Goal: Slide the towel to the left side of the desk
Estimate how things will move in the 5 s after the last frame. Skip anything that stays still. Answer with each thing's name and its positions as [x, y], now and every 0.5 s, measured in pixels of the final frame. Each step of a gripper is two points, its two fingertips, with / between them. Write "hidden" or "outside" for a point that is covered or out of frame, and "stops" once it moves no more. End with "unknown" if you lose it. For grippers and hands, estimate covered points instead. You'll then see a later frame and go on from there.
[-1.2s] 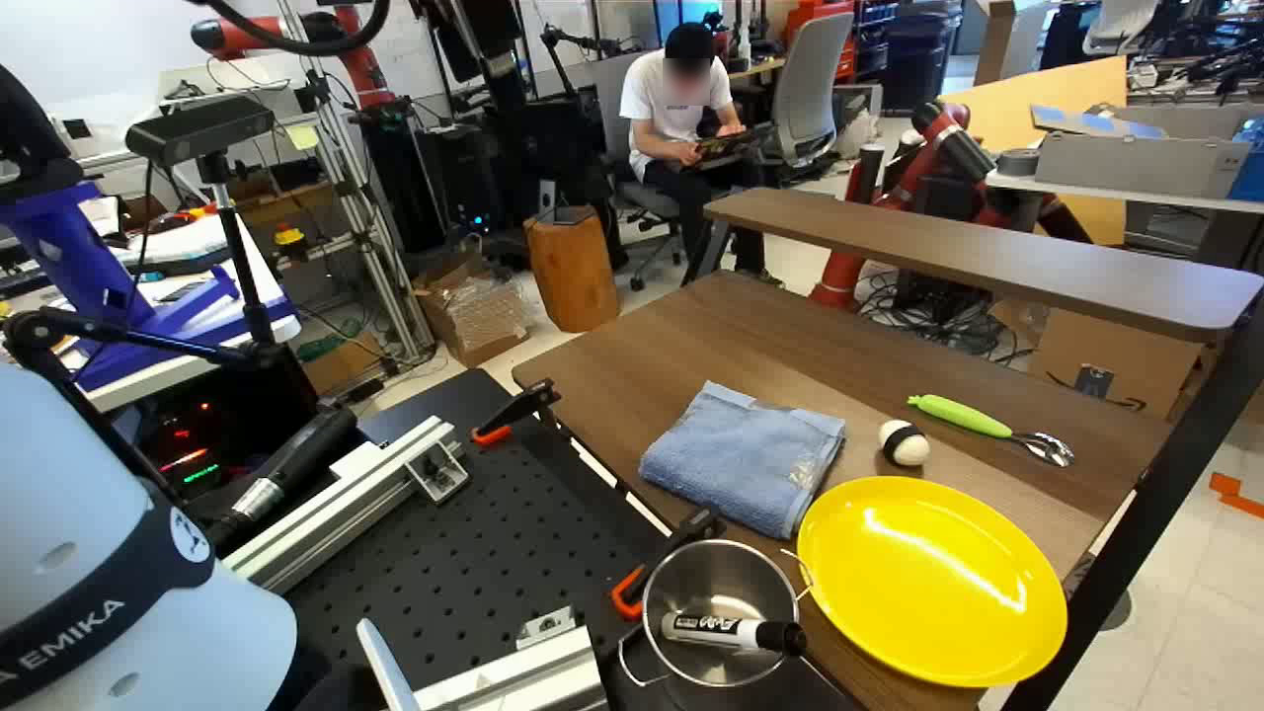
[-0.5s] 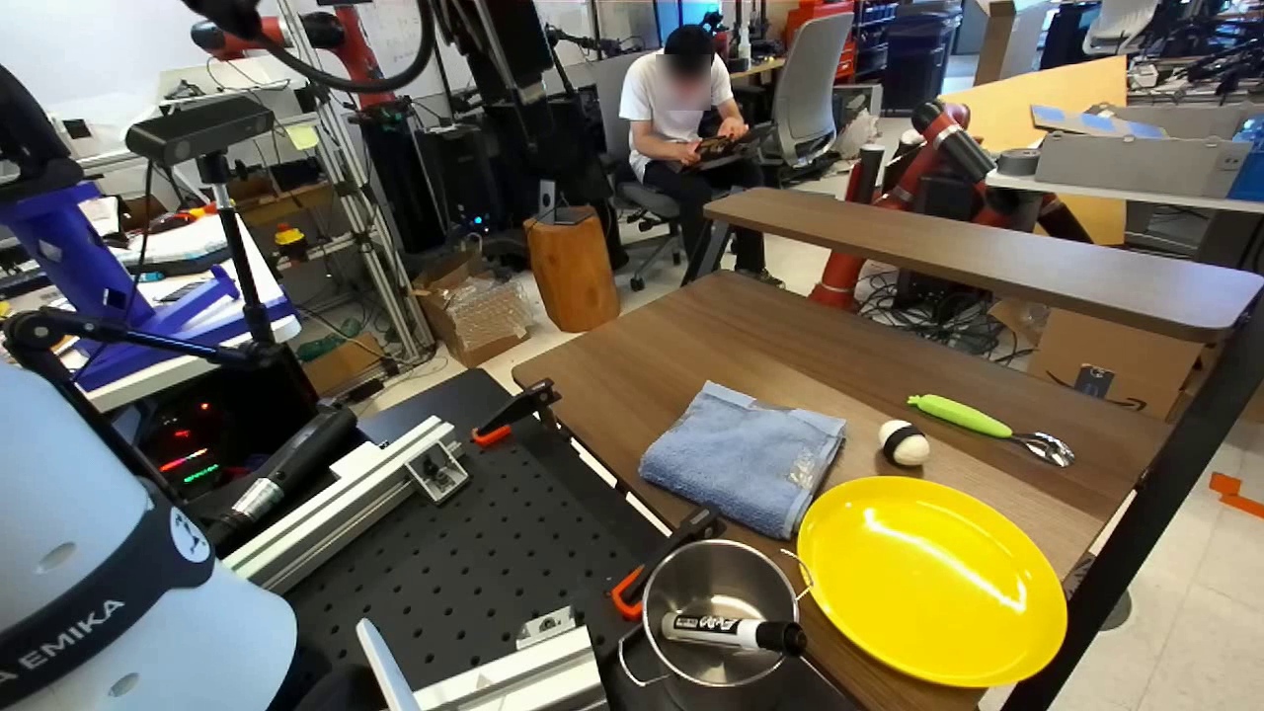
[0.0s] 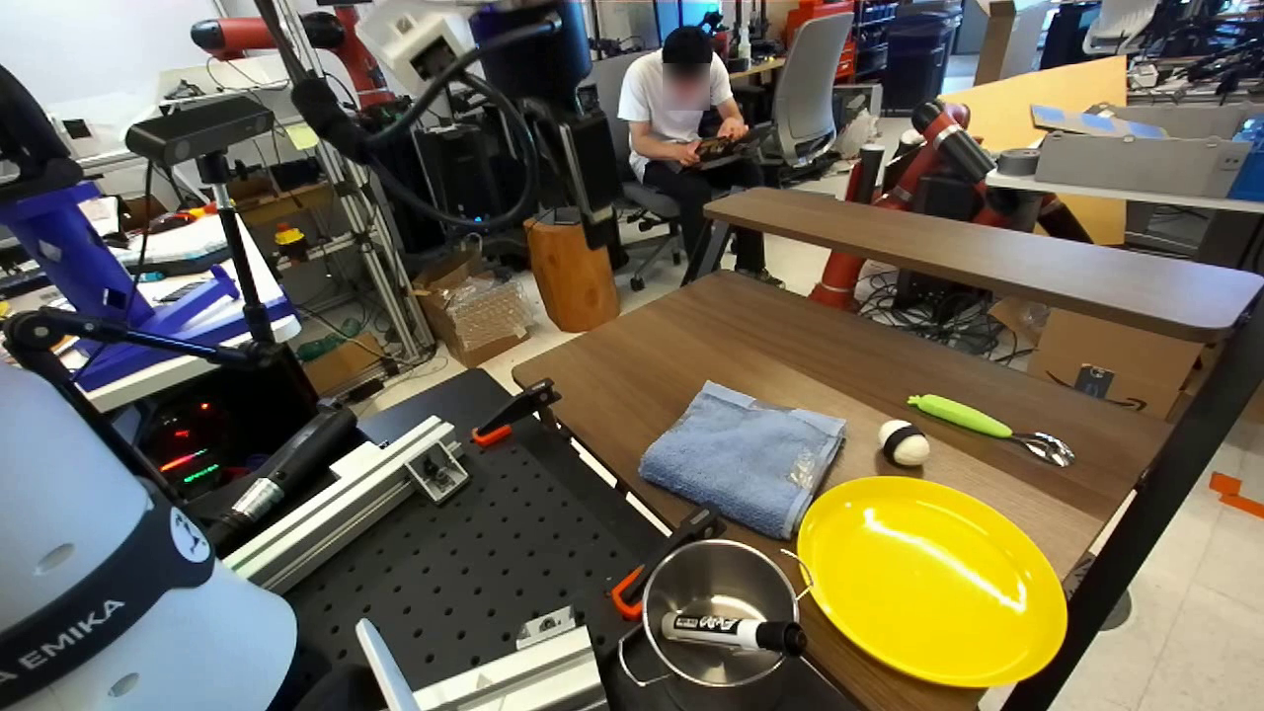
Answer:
folded blue towel: [743, 456] [743, 456] [743, 456] [743, 456] [745, 451] [748, 445] [733, 413] [720, 386] [717, 378] [712, 370] [704, 358]
gripper: [602, 242]/[557, 207] [685, 327]/[637, 283] [744, 383]/[695, 335] [771, 427]/[721, 380] [773, 475]/[722, 429] [781, 466]/[729, 424] [760, 429]/[713, 395] [744, 387]/[701, 360] [724, 359]/[684, 336] [728, 361]/[689, 339] [721, 350]/[682, 329]

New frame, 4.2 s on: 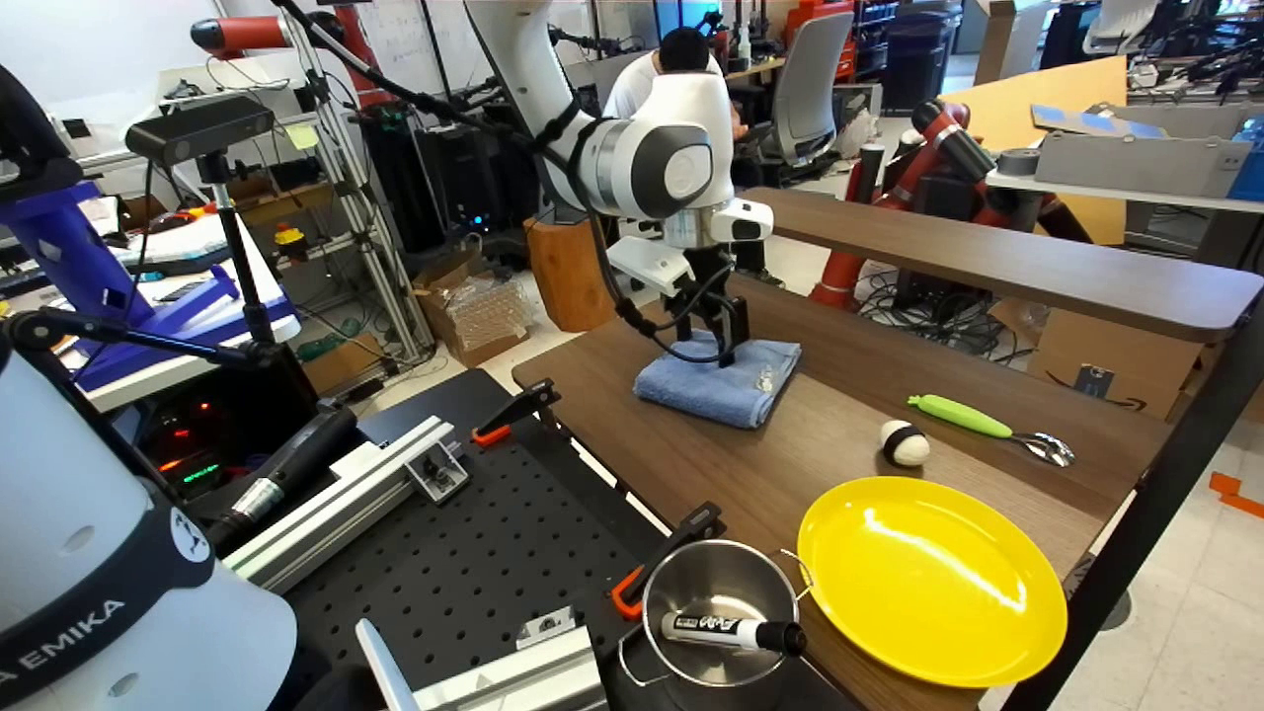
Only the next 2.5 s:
folded blue towel: [717, 377] [709, 365] [701, 354] [691, 342] [681, 332] [681, 332]
gripper: [726, 364]/[686, 341] [727, 356]/[688, 335] [717, 345]/[679, 324] [695, 329]/[659, 310] [689, 319]/[654, 301] [680, 299]/[646, 282]

